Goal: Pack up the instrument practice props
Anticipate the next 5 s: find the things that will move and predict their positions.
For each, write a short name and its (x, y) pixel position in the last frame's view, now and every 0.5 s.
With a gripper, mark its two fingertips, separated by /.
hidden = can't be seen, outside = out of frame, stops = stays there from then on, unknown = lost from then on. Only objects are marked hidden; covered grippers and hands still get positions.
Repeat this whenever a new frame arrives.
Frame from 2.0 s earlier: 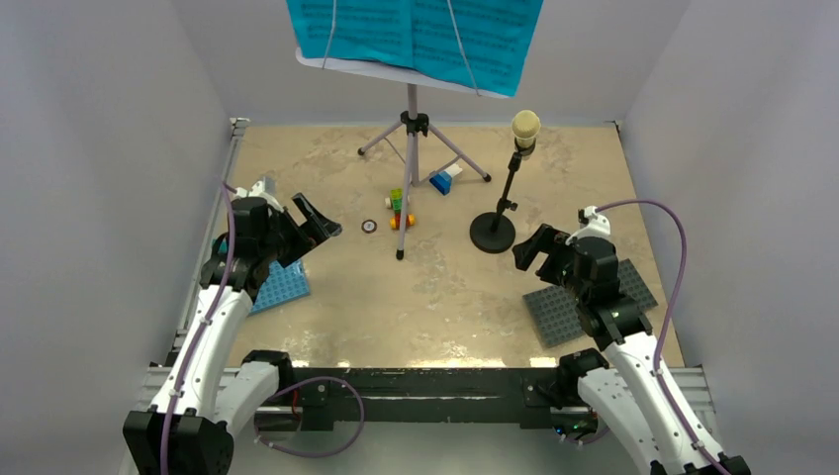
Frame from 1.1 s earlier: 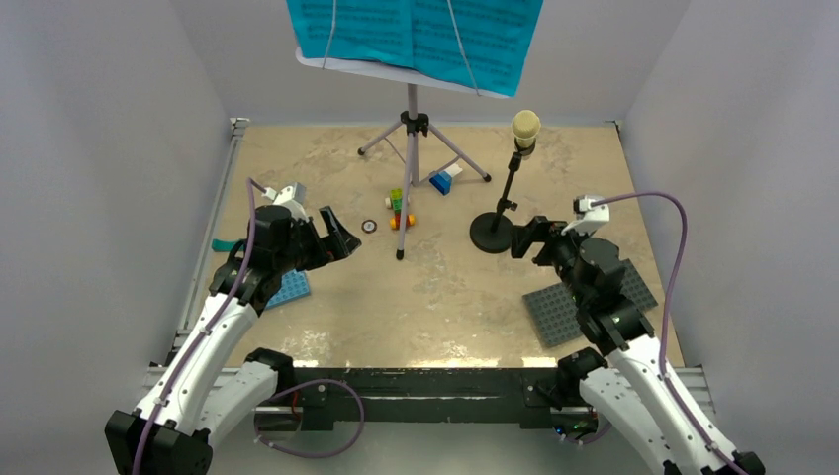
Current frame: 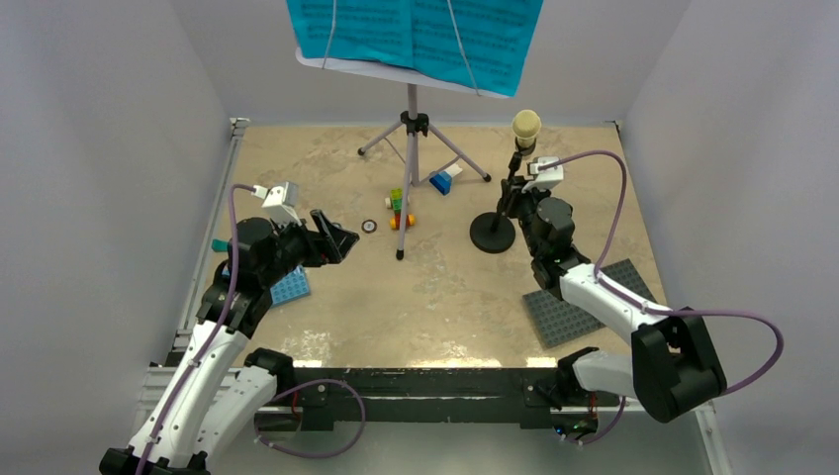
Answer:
cream toy microphone: (526, 130) (539, 136) (502, 180) (447, 193) (409, 193) (399, 194) (405, 206) stops
black microphone stand with round base: (499, 210) (506, 218) (478, 259) (443, 274) (416, 277) (407, 275) stops
robot's left gripper: (330, 235)/(357, 234) (332, 236)/(356, 235) (333, 236)/(355, 237) (330, 241)/(352, 241) (326, 242)/(348, 240) (326, 243)/(350, 242) (328, 245)/(353, 244) (336, 241)/(362, 244) (373, 252)/(391, 273) (394, 240)/(415, 263) (402, 233)/(418, 250)
robot's right gripper: (504, 180)/(514, 179) (512, 185)/(516, 185) (486, 224)/(489, 222) (438, 253)/(441, 250) (408, 249)/(411, 246) (394, 245)/(398, 240) (392, 266)/(413, 243) (429, 280)/(457, 255) (439, 277)/(465, 263) (444, 280)/(470, 266) (447, 283)/(475, 268)

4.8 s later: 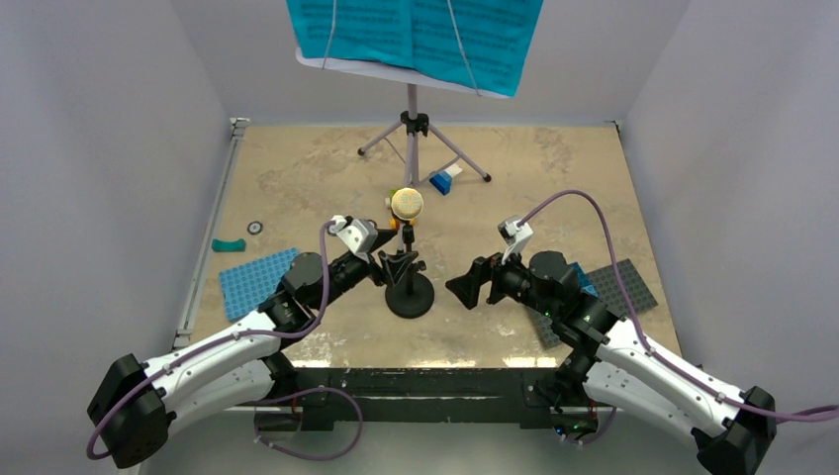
robot's left gripper: (398, 231)/(417, 251) (411, 238)/(416, 244) (414, 246)/(416, 250) (413, 252)/(415, 256) (418, 246)/(419, 250) (407, 230)/(415, 255) (358, 228)/(386, 248) (371, 249)/(404, 262) (379, 234)/(413, 246) (385, 236)/(419, 253) (399, 236)/(427, 249)

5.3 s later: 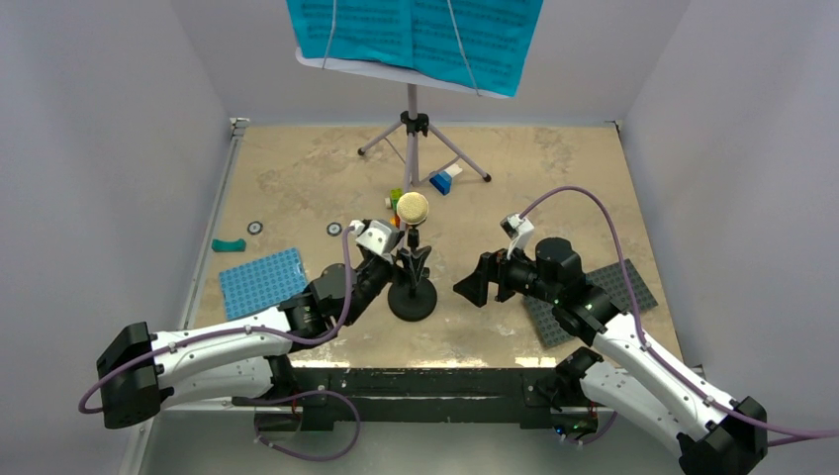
robot's left gripper: (405, 231)/(429, 245) (417, 239)/(419, 240) (401, 235)/(403, 237) (417, 251)/(419, 254) (418, 253)/(419, 255) (417, 252)/(419, 254) (417, 250)/(419, 253) (421, 250)/(423, 253) (416, 243)/(419, 245) stops
robot's right gripper: (455, 286)/(478, 274) (455, 285)/(478, 273) (445, 282)/(465, 273) (429, 278)/(441, 271) (422, 281)/(428, 277) (418, 286)/(423, 283) (418, 284)/(418, 284) (422, 282)/(423, 281) (418, 273)/(419, 271) (414, 279)/(435, 253) (437, 261)/(461, 246)

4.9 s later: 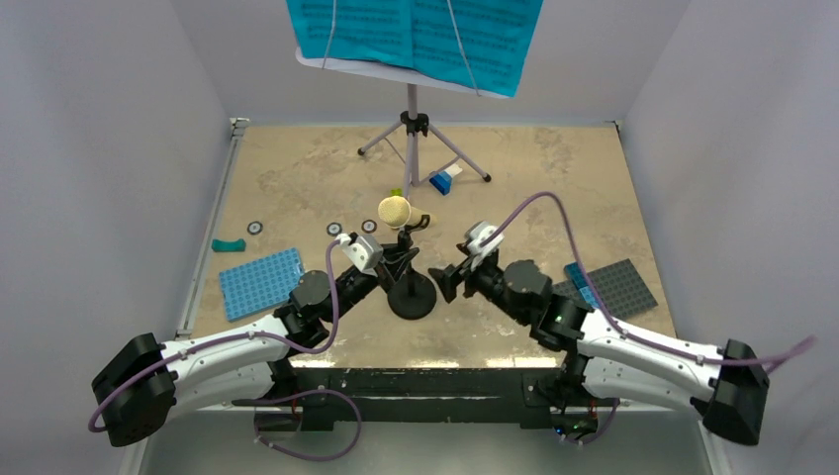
cream toy microphone: (400, 213) (401, 215) (402, 220) (403, 219) (405, 220) (406, 218) (403, 218) (401, 219) (403, 217) (408, 211) (416, 209)
robot's right gripper: (429, 269)/(455, 246) (421, 275)/(432, 273) (415, 281)/(420, 284) (413, 280)/(414, 282) (413, 283)/(416, 282) (409, 283)/(419, 277) (411, 280)/(418, 277) (413, 289)/(416, 288) (416, 289)/(420, 285) (420, 286)/(434, 270) (438, 280)/(465, 257)

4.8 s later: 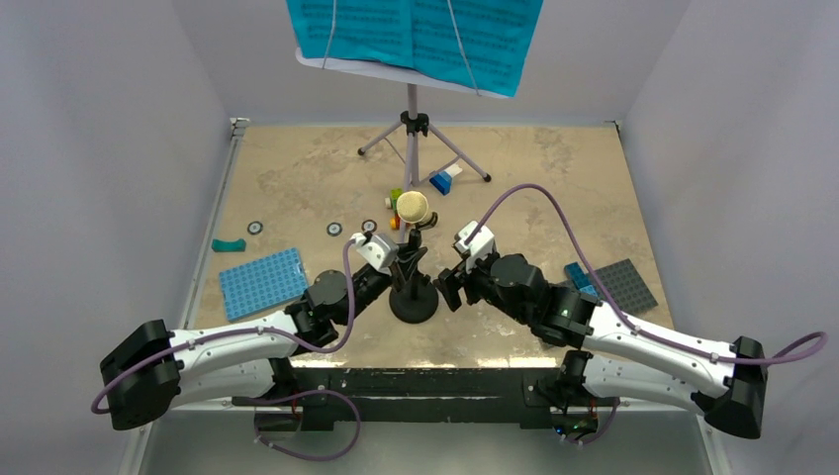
cream toy microphone: (414, 209) (420, 210) (419, 210) (418, 210) (418, 218) (418, 229) (420, 241) stops
robot's left gripper: (424, 246)/(426, 249) (431, 249)/(433, 251) (430, 251)/(432, 253) (431, 252)/(433, 254) (427, 257)/(430, 259) (427, 264)/(429, 266) (418, 270)/(431, 281) (400, 271)/(419, 289) (410, 248)/(430, 268) (428, 249)/(432, 253) (425, 257)/(430, 262)
robot's right gripper: (435, 280)/(461, 256) (439, 290)/(465, 269) (430, 286)/(445, 273) (432, 282)/(435, 279) (431, 274)/(434, 270) (429, 286)/(454, 258) (443, 297)/(470, 271) (443, 298)/(473, 273) (445, 300)/(475, 277) (444, 304)/(474, 280) (441, 298)/(470, 273)

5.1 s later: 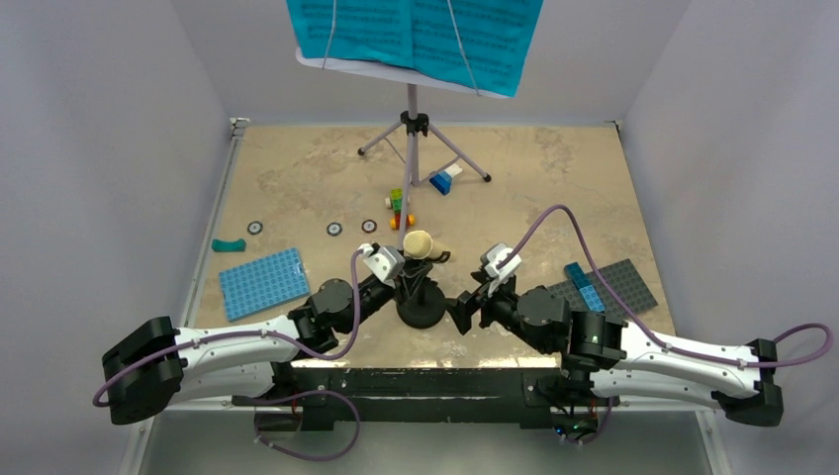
cream toy microphone: (422, 247) (421, 253) (423, 253) (425, 250) (439, 241) (452, 232) (485, 227) (495, 245) (490, 266) (480, 287) (470, 298)
robot's left gripper: (425, 257)/(430, 262) (425, 265)/(429, 270) (426, 266)/(430, 271) (427, 267)/(432, 272) (426, 266)/(431, 271) (429, 266)/(434, 271) (427, 266)/(432, 272) (412, 263)/(433, 283) (397, 281)/(416, 299) (396, 287)/(415, 304) (391, 282)/(410, 306)
robot's right gripper: (441, 299)/(470, 273) (438, 277)/(467, 251) (420, 275)/(442, 246) (418, 258)/(431, 241) (418, 250)/(429, 237) (429, 243)/(441, 231) (476, 213)/(492, 205) (484, 241)/(499, 234) (477, 267)/(490, 261) (470, 276)/(481, 271) (461, 289)/(470, 283)

